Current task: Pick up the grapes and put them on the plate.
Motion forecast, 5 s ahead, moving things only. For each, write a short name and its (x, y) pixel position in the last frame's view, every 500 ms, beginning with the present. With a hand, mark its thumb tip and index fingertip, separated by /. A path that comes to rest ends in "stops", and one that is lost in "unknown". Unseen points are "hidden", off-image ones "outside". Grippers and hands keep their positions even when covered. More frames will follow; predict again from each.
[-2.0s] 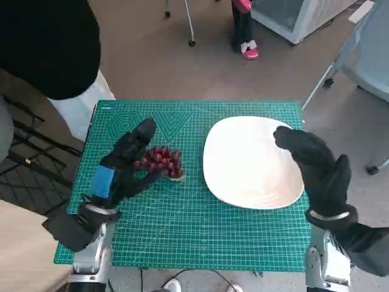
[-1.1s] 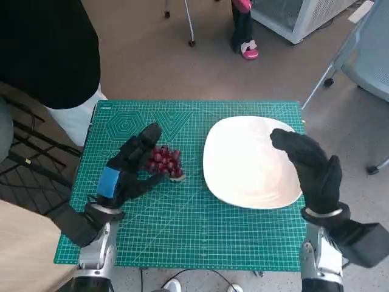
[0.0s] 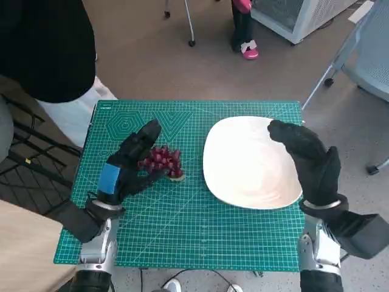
left robot hand: (168, 170)/(157, 120) (163, 165)/(155, 115) (160, 175)/(161, 121) (161, 181)/(167, 128) (163, 180)/(168, 131) (163, 179)/(168, 132) (164, 176)/(169, 132) (165, 176)/(171, 133) (167, 174)/(174, 134) (167, 172)/(174, 136) (167, 169)/(176, 138)
right robot hand: (333, 147)/(270, 127) (334, 145)/(269, 124) (334, 142)/(269, 121) (335, 142)/(270, 121) (339, 143)/(273, 122) (341, 144)/(275, 124) (342, 144)/(276, 124) (343, 145)/(276, 123) stops
human hand on the left: outside outside outside outside outside (25, 29)/(28, 34) outside outside outside (50, 23)/(44, 34) (64, 30)/(61, 40)
human hand on the right: outside outside outside outside outside outside outside outside outside (92, 44)/(101, 55) (176, 20)/(183, 31)

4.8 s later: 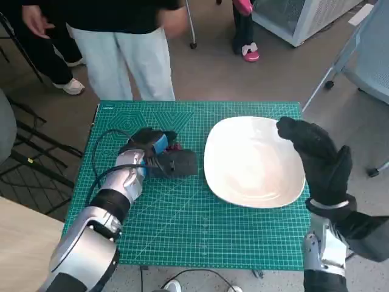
bunch of red grapes: (158, 158) (159, 158) (159, 158) (157, 159) (156, 159) (154, 157) (151, 154) (150, 152) (154, 150) (178, 137) (205, 131)
left robot hand: (167, 170)/(176, 136) (167, 169)/(176, 141) (167, 169)/(176, 141) (165, 169)/(174, 142) (164, 170)/(173, 143) (161, 168)/(170, 141) (159, 165)/(167, 138) (157, 164)/(166, 136) (161, 161)/(170, 132) (184, 152)/(196, 119) (211, 147)/(225, 114)
right robot hand: (346, 147)/(278, 124) (342, 147)/(276, 126) (339, 147)/(274, 127) (338, 149)/(273, 127) (336, 150)/(271, 128) (333, 150)/(269, 128) (330, 148)/(266, 127) (328, 146)/(265, 125) (330, 144)/(266, 125) (335, 145)/(269, 125) (343, 151)/(277, 127)
human hand on the left: (54, 26)/(49, 38) (78, 36)/(78, 43) (73, 50)/(77, 57) (62, 60)/(65, 66) (51, 70)/(54, 76) (49, 74)/(52, 80) (53, 74)/(57, 80) (53, 75)/(57, 82) (58, 77)/(61, 84) (61, 79)/(66, 86) (65, 81)/(70, 88)
human hand on the right: (162, 26)/(170, 36) (198, 13)/(203, 23) (169, 20)/(174, 28) (154, 20)/(159, 28) (140, 20)/(144, 27) (138, 24)/(142, 32) (146, 31)/(150, 39) (155, 39)/(159, 47) (164, 42)/(167, 52) (165, 41)/(168, 50) (163, 38)/(167, 46)

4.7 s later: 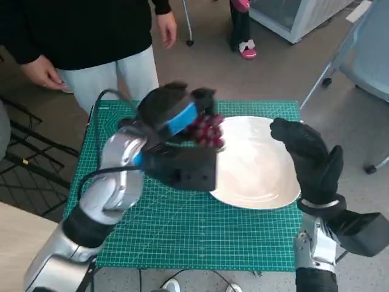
bunch of red grapes: (191, 130) (214, 131) (236, 133) (254, 135) (255, 137) (255, 142) (254, 159) (252, 163) stops
left robot hand: (197, 147)/(211, 112) (220, 147)/(235, 116) (243, 147)/(258, 119) (261, 148)/(277, 123) (263, 150)/(278, 127) (265, 153)/(280, 130) (268, 159)/(282, 122) (259, 154)/(279, 101) (231, 128)/(231, 74) (192, 125)/(180, 72) (173, 134)/(159, 82)
right robot hand: (338, 146)/(272, 125) (347, 154)/(281, 129) (355, 162)/(289, 132) (363, 168)/(298, 135) (369, 171)/(302, 136) (372, 171)/(305, 136) (372, 171)/(306, 136) (370, 169)/(304, 134) (361, 162)/(296, 129) (351, 156)/(288, 126) (346, 152)/(284, 124)
human hand on the left: (61, 81)/(66, 88) (68, 82)/(72, 88) (76, 83)/(79, 89) (80, 82)/(82, 89) (71, 76)/(73, 83) (48, 67)/(51, 74) (39, 64)/(42, 71) (37, 73)/(41, 79) (29, 73)/(33, 79) (17, 60)/(19, 65) outside
human hand on the right: (164, 40)/(168, 49) (163, 36)/(166, 45) (161, 33)/(165, 41) (159, 32)/(164, 40) (156, 40)/(160, 48) (152, 46)/(157, 55) (142, 48)/(147, 57) (131, 48)/(137, 56) (105, 48)/(111, 59) outside outside

